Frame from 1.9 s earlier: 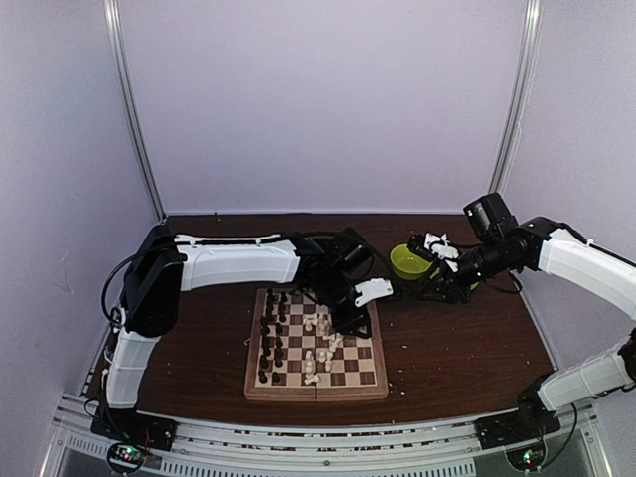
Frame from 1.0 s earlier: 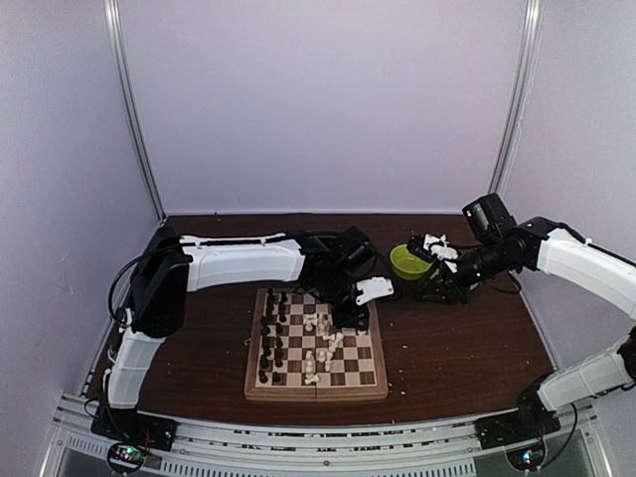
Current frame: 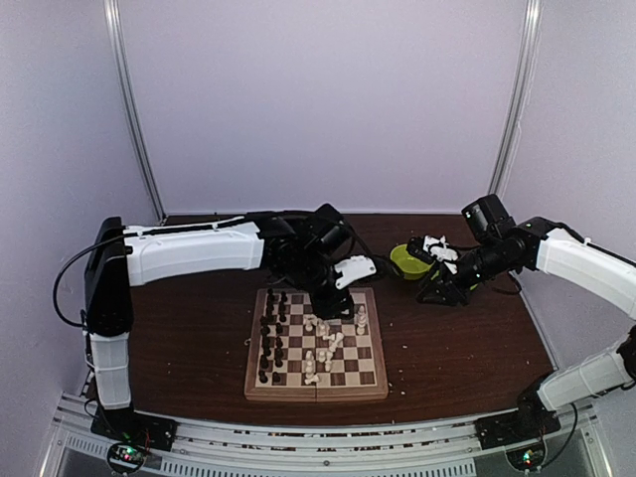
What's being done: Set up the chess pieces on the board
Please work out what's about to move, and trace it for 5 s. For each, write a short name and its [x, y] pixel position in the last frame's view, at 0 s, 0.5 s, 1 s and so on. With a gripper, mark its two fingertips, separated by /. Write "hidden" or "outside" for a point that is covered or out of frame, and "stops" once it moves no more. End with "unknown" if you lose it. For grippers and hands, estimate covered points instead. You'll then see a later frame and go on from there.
white chess bishop: [309, 359] [309, 359] [309, 359] [309, 359] hidden [364, 349] hidden hidden hidden hidden hidden
robot's left gripper: [345, 302]/[351, 318] [312, 338]/[316, 353] [312, 341]/[316, 356] [307, 351]/[310, 362] [315, 343]/[316, 348] [354, 343]/[355, 348] [365, 355]/[366, 360] [365, 358]/[365, 363] [363, 356]/[363, 368] [347, 344]/[349, 361] [275, 282]/[285, 297]
robot's right gripper: [418, 300]/[420, 288] [415, 304]/[418, 292] [415, 304]/[418, 292] [416, 304]/[418, 293] [416, 304]/[418, 293] [417, 303]/[419, 292] [420, 299]/[422, 289] [420, 299]/[422, 289] [419, 301]/[422, 290] [419, 301]/[422, 290] [403, 298]/[404, 288]

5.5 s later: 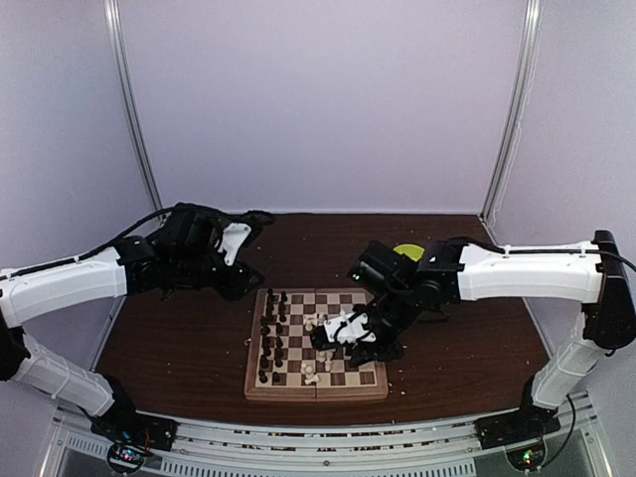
white chess pawn: [312, 380] [312, 380] [312, 380] [312, 380] hidden hidden [334, 306] [332, 313] hidden hidden [346, 302]
robot's left gripper: [248, 268]/[263, 279] [233, 282]/[248, 293] [233, 286]/[247, 296] [234, 286]/[248, 296] [236, 287]/[250, 297] [237, 290]/[252, 300] [273, 302]/[282, 318] [317, 308]/[325, 321] [332, 306]/[338, 316] [335, 312]/[338, 316] [344, 282]/[346, 286]
robot's right gripper: [351, 365]/[348, 356] [324, 382]/[320, 373] [316, 381]/[313, 373] [317, 384]/[313, 375] [318, 385]/[314, 376] [322, 381]/[320, 376] [337, 323]/[336, 318] [339, 319]/[339, 315] [339, 319]/[339, 315] [340, 322]/[339, 317] [384, 301]/[384, 288]

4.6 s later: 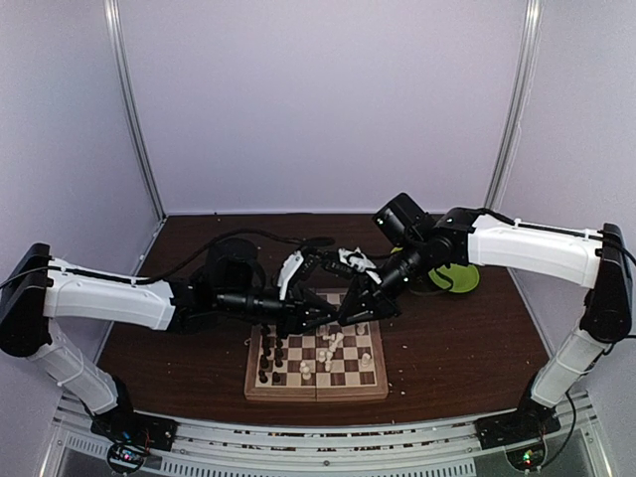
robot's left gripper: [336, 312]/[338, 316] [344, 279]/[347, 282] [350, 275]/[353, 278] [345, 292]/[348, 296] [345, 292]/[348, 296] [346, 294]/[349, 298] [345, 295]/[350, 301] [345, 292]/[350, 298] [335, 283]/[345, 295] [334, 298]/[334, 298] [340, 300]/[340, 300]
robot's right gripper: [340, 323]/[340, 317] [392, 305]/[392, 292] [406, 307]/[408, 291] [407, 311]/[408, 296] [406, 314]/[407, 299] [407, 316]/[407, 302] [407, 318]/[407, 304] stops

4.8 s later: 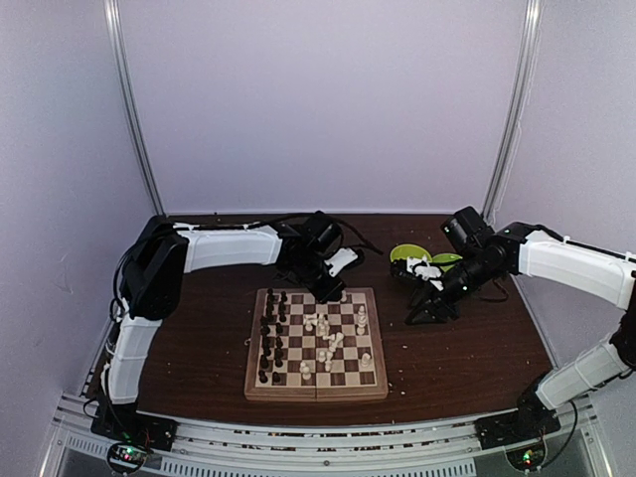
robot's left gripper: [338, 298]/[339, 299] [341, 300]/[342, 300] [311, 263]/[319, 271] [300, 324]/[304, 341] [309, 353]/[310, 370] [309, 360]/[309, 375] [311, 365]/[311, 373] [313, 365]/[313, 376] [310, 369]/[310, 376] [311, 369]/[311, 374] [337, 359]/[337, 364]

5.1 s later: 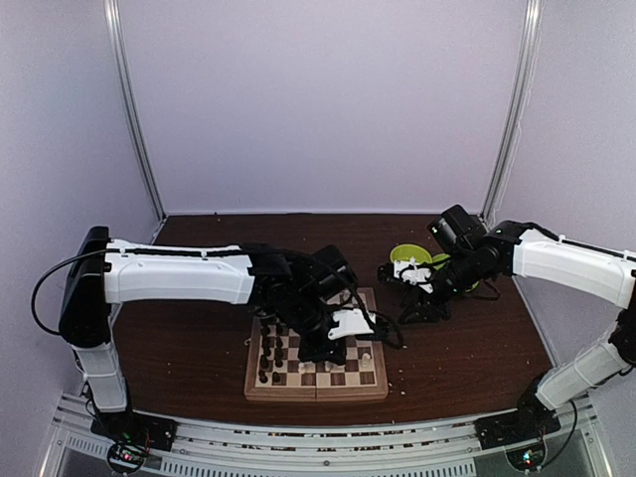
robot's left gripper: [344, 358]/[343, 363] [374, 365]/[373, 370] [372, 369]/[371, 374] [371, 371]/[370, 377] [372, 369]/[370, 381] [363, 347]/[361, 365] [308, 347]/[310, 363] [306, 361]/[308, 374] [304, 367]/[304, 370] [343, 318]/[344, 322] [343, 312]/[344, 315]
robot's right gripper: [400, 321]/[400, 306] [410, 308]/[412, 294] stops

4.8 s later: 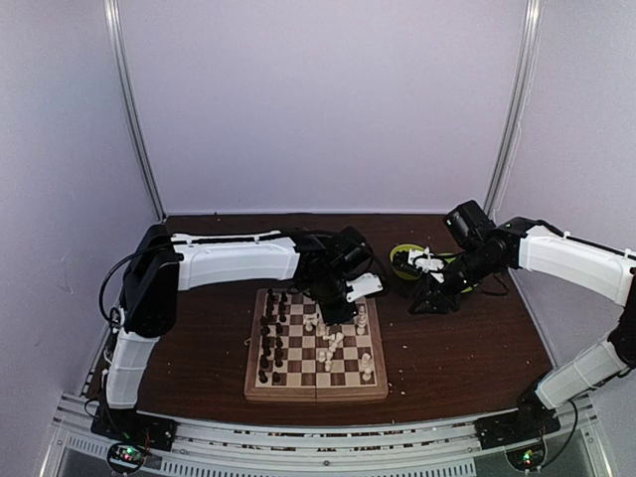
slender white chess piece: [328, 362] [328, 362] [328, 362] [328, 362] [328, 362] [328, 362] [328, 362] [328, 362] [324, 363] [337, 365] [353, 368]
robot's left gripper: [346, 316]/[347, 319] [345, 306]/[347, 308] [348, 307]/[349, 309] [347, 304]/[351, 311] [340, 296]/[346, 306] [320, 326]/[324, 337] [318, 354]/[320, 365] [324, 353]/[325, 360] [319, 356]/[320, 360] [318, 350]/[318, 354] [319, 345]/[319, 348]

